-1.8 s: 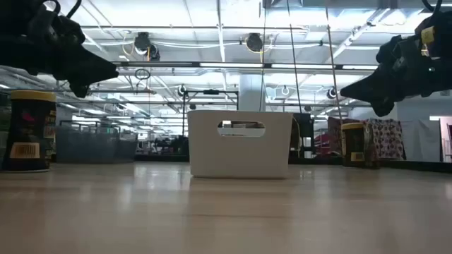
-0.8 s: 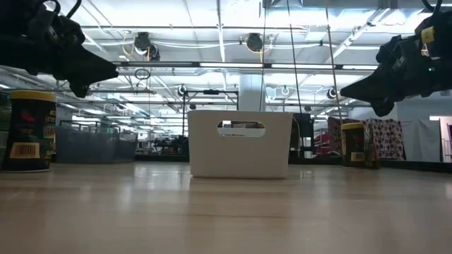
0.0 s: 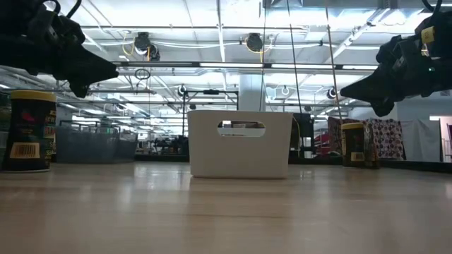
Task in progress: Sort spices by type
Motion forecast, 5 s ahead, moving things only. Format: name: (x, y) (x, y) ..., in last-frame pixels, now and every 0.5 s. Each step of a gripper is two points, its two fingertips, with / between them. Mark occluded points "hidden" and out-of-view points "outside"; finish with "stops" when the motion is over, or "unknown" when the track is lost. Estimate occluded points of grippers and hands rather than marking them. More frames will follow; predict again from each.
robot's left gripper: (118, 74)/(115, 68) (118, 74)/(115, 68) (118, 74)/(115, 68) (120, 54)/(118, 43) (124, 39)/(122, 28) outside outside stops
robot's right gripper: (341, 93)/(341, 93) (341, 93)/(341, 93) (340, 91)/(340, 92) (341, 46)/(341, 46) outside (328, 16)/(327, 21) (333, 82)/(342, 86) (336, 103)/(349, 104) (332, 109)/(348, 109) (342, 130)/(360, 128) (341, 132)/(359, 129)

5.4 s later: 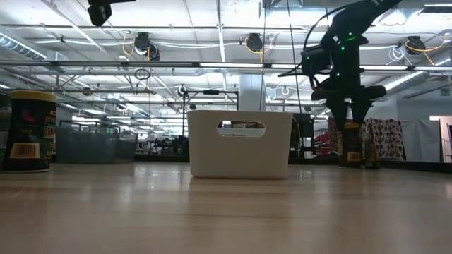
black spice canister with yellow lid: (350, 145) (339, 125) (307, 92) (267, 75) (233, 78) (225, 116) (225, 135) (226, 138) stops
robot's left gripper: outside outside (137, 0)/outside (146, 4)/outside (138, 2)/outside (136, 4)/outside (137, 5)/outside (137, 7)/outside (137, 7)/outside (137, 2)/outside outside
robot's right gripper: (344, 131)/(356, 130) (341, 115)/(352, 115) (308, 72)/(318, 78) (263, 40)/(274, 56) (238, 58)/(248, 68) (224, 93)/(233, 97) (221, 110)/(231, 112) (221, 110)/(232, 112) (226, 80)/(237, 86) (234, 31)/(244, 47) outside/(288, 2)

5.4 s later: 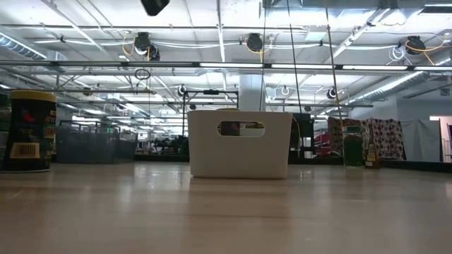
black spice canister with yellow lid: hidden hidden hidden hidden hidden hidden hidden (291, 37) (269, 71) (254, 98) (253, 113)
robot's right gripper: outside outside outside outside outside outside outside (279, 15)/(296, 31) (252, 55)/(268, 65) (251, 90)/(264, 95) (248, 93)/(255, 95)

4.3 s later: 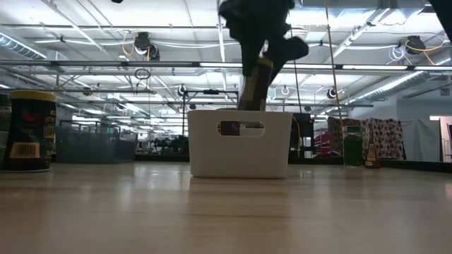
black spice canister with yellow lid: (255, 92) (254, 108) (252, 120) (251, 133) (250, 137) (249, 139) stops
robot's left gripper: outside outside outside outside outside outside (107, 4)/outside (34, 49)/(19, 37) (55, 77)/(21, 61) (61, 98)/(17, 87) (56, 118)/(13, 112)
robot's right gripper: (250, 78)/(265, 86) (251, 94)/(260, 96) (249, 100)/(255, 102) (249, 115)/(254, 116) (245, 116)/(252, 117) (247, 102)/(253, 106) (228, 43)/(233, 56) (227, 35)/(232, 50) (231, 37)/(233, 50) stops

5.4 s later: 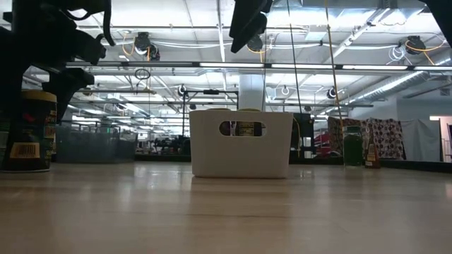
black spice canister with yellow lid: (30, 131) (30, 131) (40, 111) (110, 70) (163, 43) (151, 72) (148, 104) (146, 129) (143, 133) stops
robot's left gripper: (56, 125)/(14, 119) (50, 124)/(21, 120) (60, 104)/(30, 96) (125, 42)/(108, 27) (181, 34)/(165, 23) (157, 65)/(139, 56) (156, 104)/(140, 98) (153, 127)/(133, 124) (146, 102)/(124, 91) (125, 60)/(109, 49) (105, 13)/outside
robot's right gripper: (233, 38)/(234, 51) (235, 39)/(237, 52) (241, 41)/(243, 54) (259, 17)/(262, 29) outside/(292, 10) (295, 7)/(300, 30) outside/(255, 28) outside/(244, 32) outside/(242, 30) outside/(221, 15) outside/(173, 18)

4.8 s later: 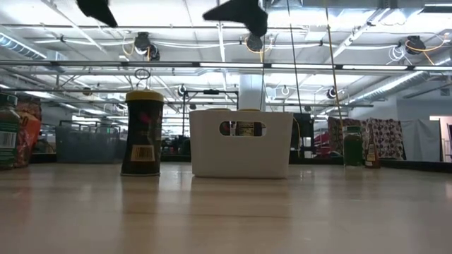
black spice canister with yellow lid: (143, 133) (143, 133) (143, 133) (143, 133) (143, 133) (140, 132) (169, 67) (216, 75) (218, 110) (219, 130) (219, 131)
robot's left gripper: (115, 27)/(106, 9) (98, 3)/outside (103, 8)/outside (108, 30)/(98, 14) (108, 28)/(99, 11) (108, 28)/(99, 11) (108, 28)/(99, 11) (111, 23)/(102, 5) stops
robot's right gripper: outside/(203, 16) (138, 9)/(151, 35) (128, 46)/(140, 65) (132, 78)/(144, 89) (132, 101)/(145, 108) (134, 102)/(145, 108) (157, 32)/(165, 46) (214, 40)/(220, 49) (214, 86)/(221, 90) (210, 104)/(220, 107) (209, 105)/(221, 108)

